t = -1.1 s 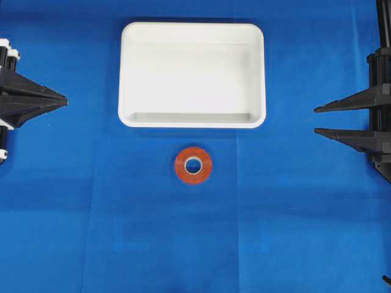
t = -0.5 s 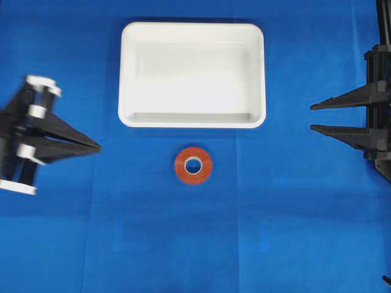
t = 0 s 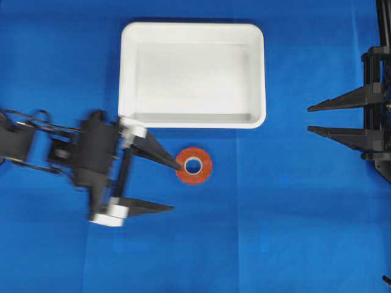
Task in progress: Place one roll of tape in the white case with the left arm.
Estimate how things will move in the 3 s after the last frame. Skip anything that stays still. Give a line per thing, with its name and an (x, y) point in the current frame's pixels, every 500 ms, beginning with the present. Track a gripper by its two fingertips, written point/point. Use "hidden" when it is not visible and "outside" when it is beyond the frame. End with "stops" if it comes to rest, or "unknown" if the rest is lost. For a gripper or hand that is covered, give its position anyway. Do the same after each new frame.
orange tape roll: (193, 165) (193, 165) (193, 165) (194, 161) (195, 127) (192, 72) (188, 78)
robot's left gripper: (179, 164)/(168, 211) (200, 175)/(196, 215) (193, 166)/(192, 202) (191, 175)/(190, 188) (199, 126)/(198, 141) (193, 78)/(195, 91) (191, 81)/(193, 99)
robot's right gripper: (315, 107)/(315, 107) (309, 110)/(309, 110) (306, 111)/(306, 111) (305, 112)/(305, 112) (304, 113)/(304, 113) (300, 115)/(300, 115) (300, 115)/(300, 115)

